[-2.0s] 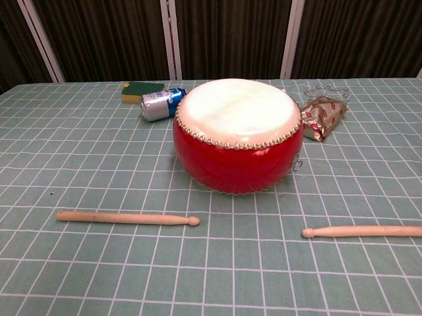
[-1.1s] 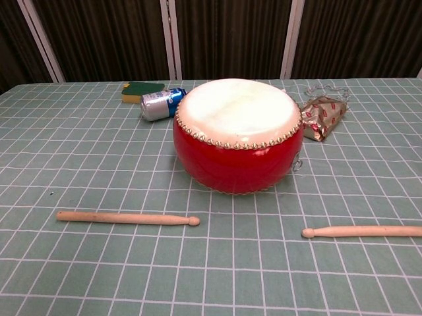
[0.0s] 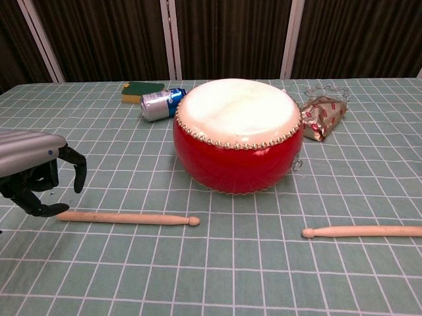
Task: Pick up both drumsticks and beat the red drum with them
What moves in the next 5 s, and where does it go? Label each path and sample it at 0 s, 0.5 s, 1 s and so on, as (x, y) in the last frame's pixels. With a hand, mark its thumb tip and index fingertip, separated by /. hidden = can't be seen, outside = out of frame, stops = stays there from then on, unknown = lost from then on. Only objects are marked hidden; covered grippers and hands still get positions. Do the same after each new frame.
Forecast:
wooden drumstick: (128, 218) (128, 218) (128, 218) (128, 220) (142, 183) (135, 108) (104, 40) (85, 33) (76, 51) (77, 59) (75, 62)
left robot hand: (68, 207)/(78, 192) (86, 214)/(92, 202) (91, 219)/(97, 208) (93, 223)/(97, 214) (101, 184)/(104, 175) (90, 113)/(92, 103) (57, 51)/(57, 38) (42, 47)/(42, 32) (37, 61)/(39, 48) (40, 69)/(41, 56) (38, 71)/(39, 59)
right robot hand: outside outside outside outside outside outside outside outside (419, 224)/(416, 207) (409, 231)/(410, 217) (407, 236)/(399, 216)

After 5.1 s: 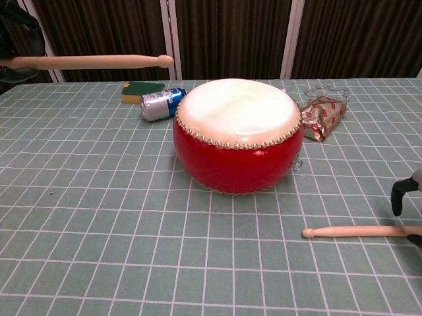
wooden drumstick: (74, 63) (70, 62) (69, 62) (64, 52) (65, 42) (80, 23) (94, 1) (96, 0) hidden (93, 4) (129, 5)
wooden drumstick: (375, 231) (375, 231) (374, 232) (373, 187) (412, 85) (407, 42) (363, 48) (340, 51) (325, 79) (338, 87) (392, 33)
left robot hand: (38, 72)/(39, 59) (34, 72)/(36, 59) (33, 72)/(34, 59) (27, 63)/(29, 50) (27, 52)/(29, 39) (42, 35)/(42, 21) (57, 13)/(56, 2) (62, 7)/(61, 0) outside (57, 17)/(57, 5) (95, 14)/(96, 4)
right robot hand: (407, 237)/(397, 215) (416, 238)/(407, 217) (419, 240)/(416, 227) outside outside outside outside (379, 70)/(385, 57) (361, 93)/(364, 80) (351, 126)/(349, 113) outside

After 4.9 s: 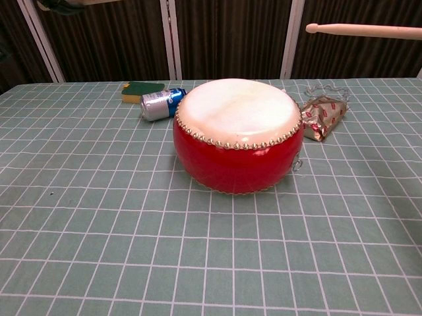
wooden drumstick: (115, 0) (182, 25) (153, 105) (195, 4) hidden hidden hidden hidden (192, 12) (172, 84) (159, 69)
wooden drumstick: (386, 32) (414, 35) (421, 48) (417, 26) (363, 24) (316, 62) (328, 122) (371, 62) (401, 56) (415, 76) (417, 78)
left robot hand: (84, 9)/(84, 0) (142, 36)/(143, 21) (117, 110)/(123, 100) (157, 16)/(158, 2) outside outside outside (121, 1)/(124, 0) (152, 25)/(153, 11) (137, 86)/(143, 75) (124, 75)/(128, 63)
right robot hand: outside outside outside outside (405, 43)/(409, 28) (354, 70)/(356, 55) (365, 130)/(362, 118) (415, 70)/(419, 57) outside outside outside

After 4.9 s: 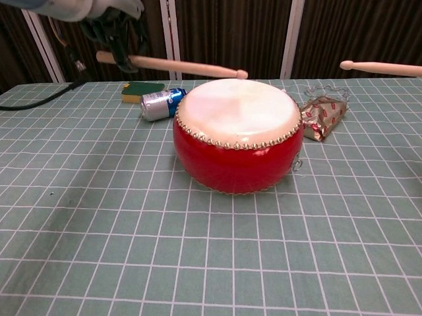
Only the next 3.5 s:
wooden drumstick: (172, 66) (108, 84) (80, 121) (95, 166) (114, 201) (118, 208) stops
wooden drumstick: (417, 71) (420, 108) (421, 163) (421, 191) (421, 201) (419, 200) (417, 197) (415, 194)
left robot hand: (136, 70)/(142, 58) (72, 94)/(75, 81) (45, 134)/(47, 121) (57, 174)/(59, 163) (67, 204)/(84, 177) outside outside outside

